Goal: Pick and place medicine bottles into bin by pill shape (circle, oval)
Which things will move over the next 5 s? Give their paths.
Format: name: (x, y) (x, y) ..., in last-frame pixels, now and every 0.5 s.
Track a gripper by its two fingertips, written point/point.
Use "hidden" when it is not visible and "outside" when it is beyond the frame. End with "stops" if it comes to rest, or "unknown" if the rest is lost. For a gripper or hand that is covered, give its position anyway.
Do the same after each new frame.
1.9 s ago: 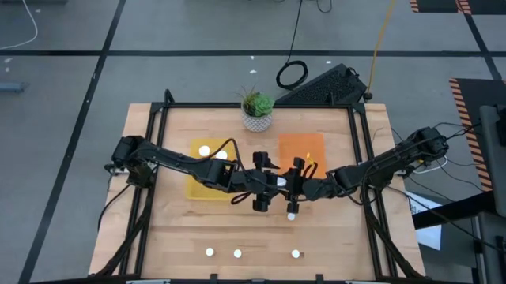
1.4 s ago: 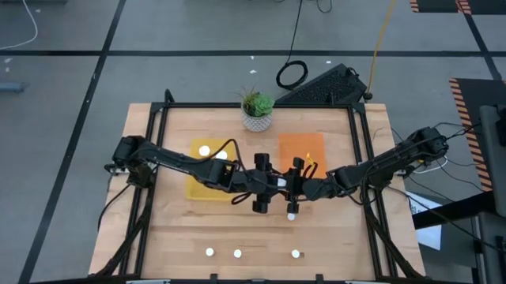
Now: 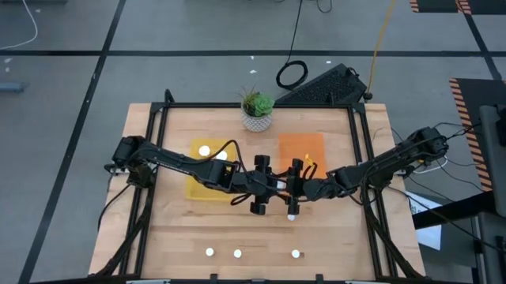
large white-capped amber bottle: (281, 185) (263, 187) (231, 189) (212, 189) (205, 188) stops
robot's left gripper: (279, 177)/(278, 190) (266, 175)/(265, 188) (230, 171)/(232, 183) (210, 175)/(214, 187) (203, 177)/(209, 187) (203, 178)/(209, 187) (201, 177)/(209, 189) (200, 175)/(208, 190) (203, 161)/(210, 177) (205, 147)/(213, 165) (204, 147)/(211, 165)
robot's right gripper: (272, 191)/(274, 176) (281, 201)/(282, 180) (289, 205)/(288, 183) (288, 205)/(288, 183) (287, 205)/(287, 183) (287, 205)/(287, 183) (287, 205)/(287, 183) (286, 205)/(286, 183) (274, 192)/(277, 173) (252, 189)/(255, 172) (248, 179)/(251, 164)

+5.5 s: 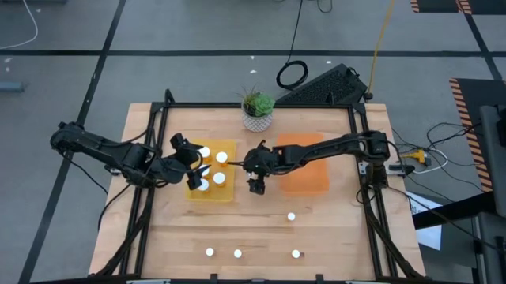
small white-capped amber bottle: (252, 176) hidden hidden hidden hidden hidden hidden hidden hidden (293, 151) (293, 151)
robot's right gripper: (247, 180)/(250, 165) (248, 179)/(251, 166) (249, 176)/(250, 169) (249, 177)/(250, 171) (255, 173)/(256, 167) (274, 156)/(276, 150) (286, 150)/(289, 144) (285, 150)/(288, 145) (288, 151)/(291, 146) (288, 153)/(293, 144) (293, 182)/(295, 169)

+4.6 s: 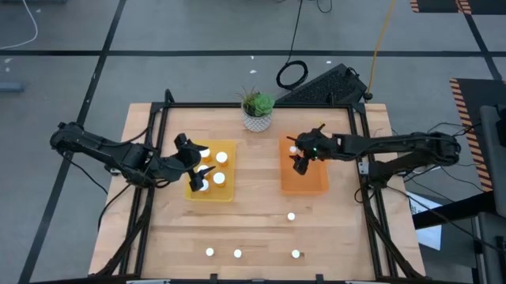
small white-capped amber bottle: (291, 217) (291, 217) (291, 217) (291, 217) (291, 217) (291, 217) (291, 213) (296, 190) (303, 157) (304, 151) (304, 144)
robot's right gripper: (289, 155)/(295, 145) (294, 189)/(295, 176) (298, 215)/(297, 201) (293, 223)/(291, 209) (289, 224)/(287, 211) (289, 221)/(288, 213) (288, 218)/(287, 212) (295, 192)/(294, 186) (300, 154)/(302, 148) (303, 141)/(305, 136) (301, 142)/(304, 138)

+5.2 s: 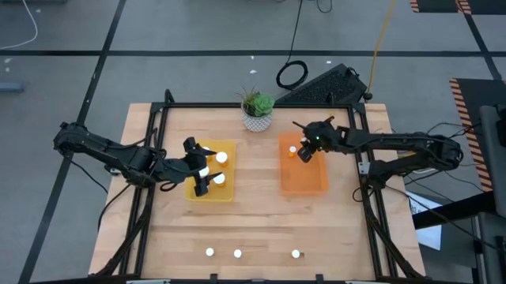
robot's left gripper: (217, 153)/(222, 172) (219, 153)/(224, 173) (219, 153)/(224, 173) (221, 164)/(223, 184) (219, 202)/(218, 223) (205, 229)/(204, 249) (202, 237)/(203, 257) (208, 242)/(208, 261) (212, 244)/(213, 257) (213, 245)/(213, 253) (216, 244)/(216, 250)
robot's right gripper: (301, 141)/(304, 137) (302, 143)/(306, 139) (301, 143)/(307, 138) (302, 151)/(308, 144) (303, 161)/(307, 153) (301, 166)/(304, 157) (300, 171)/(301, 161) (300, 170)/(301, 160) (299, 170)/(300, 160) (296, 171)/(299, 162) (269, 187)/(271, 176)

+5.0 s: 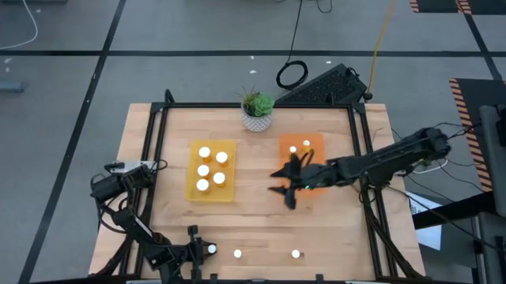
small white-capped amber bottle: (212, 248) (217, 243) (225, 233) (231, 225) (233, 224) (234, 224) (235, 223) (235, 223) (237, 221) (250, 208) (274, 183)
robot's left gripper: (216, 244)/(216, 250) (220, 239)/(221, 245) (228, 229)/(229, 236) (234, 221)/(235, 227) (239, 220)/(240, 226) (240, 218)/(241, 225) (240, 219)/(242, 225) (241, 219)/(242, 226) (241, 220)/(242, 227) (239, 218)/(242, 232) (239, 218)/(242, 233)
robot's right gripper: (269, 187)/(271, 176) (238, 232)/(236, 218) (231, 236)/(229, 219) (232, 230)/(231, 215) (235, 229)/(233, 214) (236, 226)/(235, 215) (236, 224)/(235, 215) (237, 224)/(236, 215) (237, 224)/(236, 217) (249, 214)/(249, 207) (277, 176)/(278, 169)

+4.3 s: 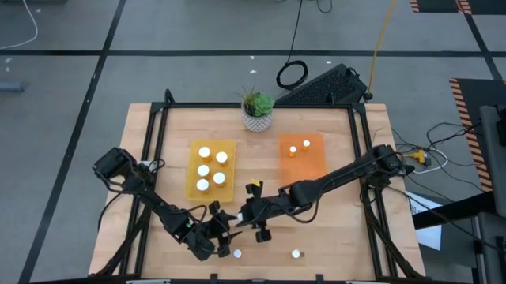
small white-capped amber bottle: (240, 219) (265, 193) (289, 167) (304, 157) stops
robot's left gripper: (239, 218)/(242, 232) (239, 218)/(242, 233) (239, 219)/(242, 233) (239, 218)/(242, 233) (239, 218)/(242, 233) (239, 218)/(242, 233) (229, 228)/(231, 244) (227, 243)/(228, 259) (234, 246)/(234, 260) (236, 252)/(235, 263) (239, 248)/(238, 261)
robot's right gripper: (241, 221)/(240, 214) (268, 189)/(269, 182) (288, 163)/(290, 157) (301, 158)/(304, 153) (303, 159)/(306, 154) (301, 159)/(305, 151) (300, 171)/(303, 161) (298, 177)/(300, 166) (295, 178)/(297, 166) stops

